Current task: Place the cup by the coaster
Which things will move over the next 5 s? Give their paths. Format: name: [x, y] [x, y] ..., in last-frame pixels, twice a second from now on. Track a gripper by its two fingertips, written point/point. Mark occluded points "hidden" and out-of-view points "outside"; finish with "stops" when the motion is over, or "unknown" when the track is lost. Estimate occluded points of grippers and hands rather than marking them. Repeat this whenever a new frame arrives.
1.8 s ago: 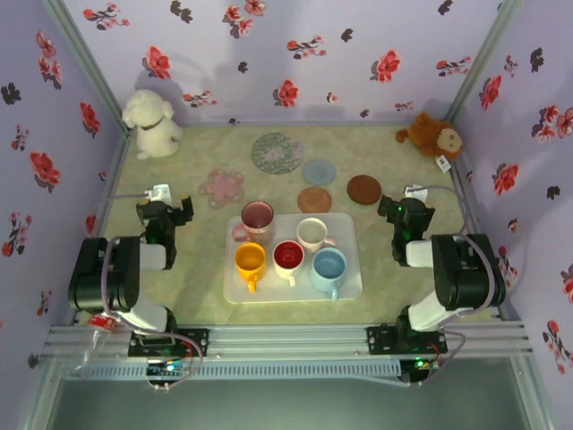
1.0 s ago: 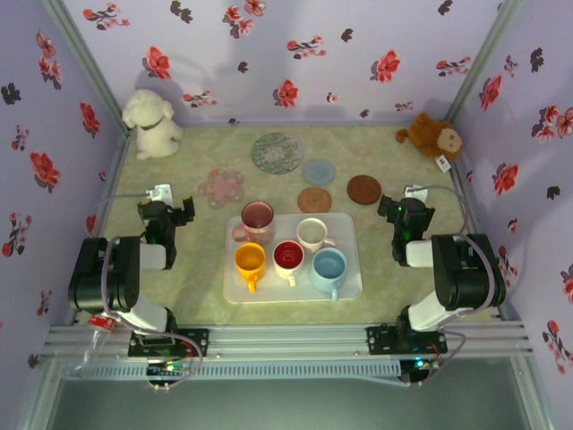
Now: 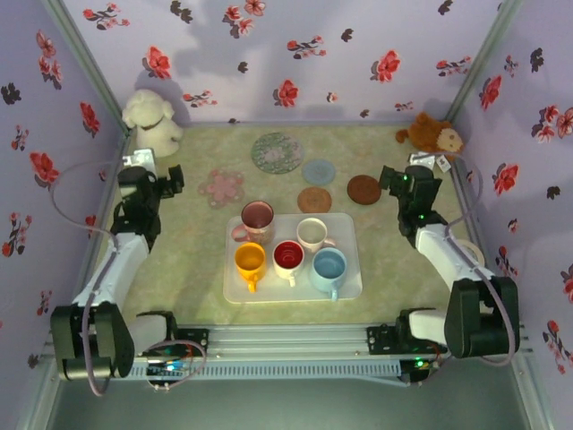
robot's left gripper: [138, 172]/[173, 167] [158, 174]/[193, 171] [188, 187]/[217, 186] [195, 209]/[221, 208] [201, 207]/[226, 206] [188, 205]/[213, 204] [178, 202]/[203, 199] [209, 144]/[229, 142] [239, 153]/[252, 151] [256, 155]/[268, 152] [259, 158]/[269, 154]
robot's right gripper: [392, 169]/[425, 177] [372, 172]/[404, 178] [368, 179]/[399, 185] [367, 183]/[398, 189] [365, 185]/[396, 191] [365, 184]/[396, 190] [365, 183]/[395, 189] [364, 180]/[395, 185] stops

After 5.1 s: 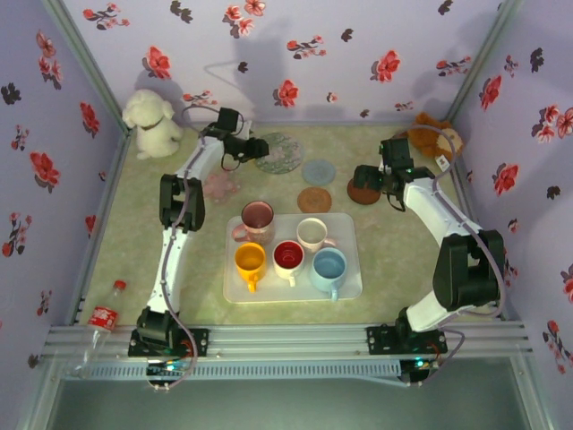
robot's left gripper: [259, 158]/[268, 155] [257, 163]/[266, 160] [245, 156]/[256, 153] [243, 159]/[254, 155] [245, 157]/[255, 154] [246, 157]/[256, 153] [247, 157]/[257, 153] [247, 157]/[258, 153] [253, 157]/[264, 155] [258, 158]/[270, 155] [272, 166]/[283, 165]
robot's right gripper: [361, 179]/[391, 184] [332, 157]/[360, 161] [299, 152]/[322, 155] [289, 143]/[311, 147] [283, 144]/[304, 151] [278, 143]/[297, 151] [276, 148]/[298, 153] [288, 150]/[313, 151] [282, 146]/[306, 151] stops

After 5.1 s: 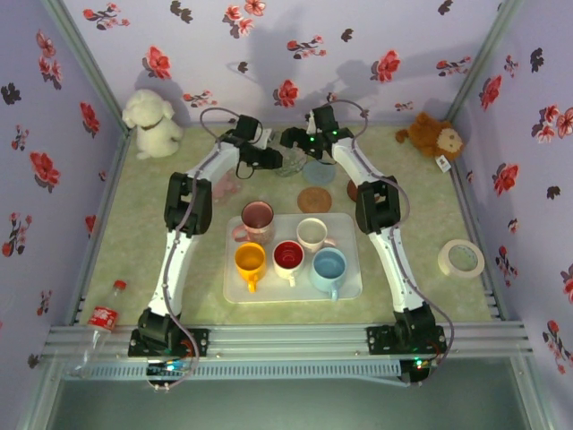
large green floral coaster: [280, 155] [279, 157] [275, 167] [274, 176] stops
dark brown wooden coaster: [364, 189] [364, 189] [364, 189] [364, 189] [364, 189] [364, 189] [364, 189] [364, 189] [367, 190] [379, 190] [385, 191]
robot's left gripper: [273, 166]/[282, 165] [276, 168]/[277, 167] [272, 178]/[273, 178] [268, 189]/[269, 189] [260, 190]/[278, 186] [249, 189]/[272, 184] [241, 187]/[264, 181] [233, 175]/[257, 169] [231, 168]/[256, 163] [229, 173]/[255, 169] [229, 173]/[254, 169]
robot's right gripper: [281, 144]/[301, 152] [284, 148]/[304, 157] [295, 139]/[320, 147] [303, 153]/[329, 158] [317, 169]/[345, 171] [330, 177]/[360, 177] [332, 179]/[361, 178] [334, 181]/[363, 180] [345, 193]/[372, 190] [361, 189]/[388, 189] [369, 187]/[396, 188]

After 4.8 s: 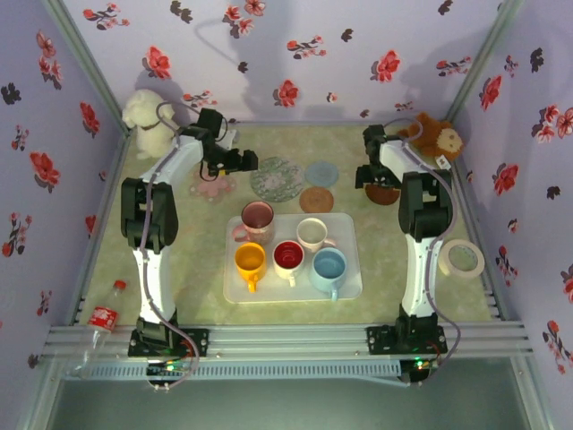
light brown wooden coaster: [316, 200] [316, 200] [316, 200] [316, 200] [319, 200] [335, 192] [348, 182] [356, 176] stops
robot's right gripper: [366, 188]/[393, 189] [365, 184]/[392, 186] [319, 187]/[346, 184] [318, 199]/[344, 194] [321, 203]/[346, 196] [339, 194]/[365, 187] [353, 180]/[379, 175] [361, 178]/[388, 174] [365, 179]/[393, 175] [342, 155]/[370, 155] [332, 154]/[333, 154]

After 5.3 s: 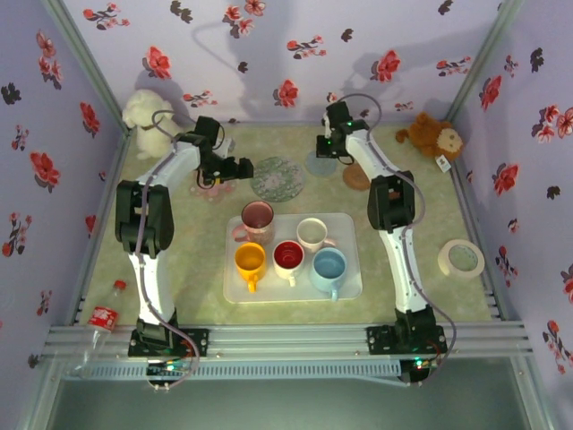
large green floral coaster: [277, 179] [277, 179] [277, 179] [277, 179] [277, 179] [277, 179] [277, 179] [277, 179] [271, 179] [261, 181] [249, 186]
blue round coaster: [321, 163] [321, 164] [323, 179] [325, 181] stops
robot's left gripper: [223, 182]/[249, 177] [223, 183]/[249, 178] [223, 183]/[249, 178] [223, 182]/[249, 177] [223, 182]/[248, 177] [210, 178]/[236, 172] [209, 181]/[236, 174] stops
robot's right gripper: [322, 154]/[322, 154] [317, 160]/[317, 160] [319, 175]/[319, 175] [322, 179]/[323, 179] [307, 166]/[326, 165] [285, 165]/[306, 163] [284, 175]/[306, 171] [281, 176]/[302, 173] [278, 174]/[299, 174] [259, 176]/[278, 179] [259, 177]/[279, 179]

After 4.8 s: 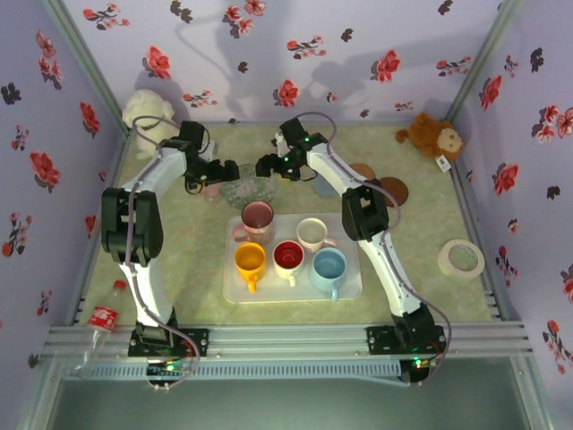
large green floral coaster: [249, 186] [249, 186] [249, 186] [249, 186] [250, 186] [253, 185] [263, 182] [268, 172] [281, 157] [287, 144] [287, 138]
robot's left gripper: [207, 184]/[234, 178] [211, 184]/[230, 178] [213, 188]/[231, 182] [218, 185]/[233, 180] [233, 184]/[239, 183] [241, 183]/[242, 183] [266, 180]/[267, 180] [274, 169]/[275, 169] [280, 147]/[281, 147] [287, 137]/[288, 137] [287, 131]/[288, 131]
robot's right gripper: [258, 177]/[278, 180] [264, 177]/[284, 180] [264, 178]/[283, 181] [264, 178]/[283, 181] [265, 179]/[283, 181] [273, 180]/[288, 183] [285, 181]/[299, 184] [287, 179]/[302, 181] [295, 166]/[312, 174] [291, 158]/[303, 169] [292, 143]/[300, 155]

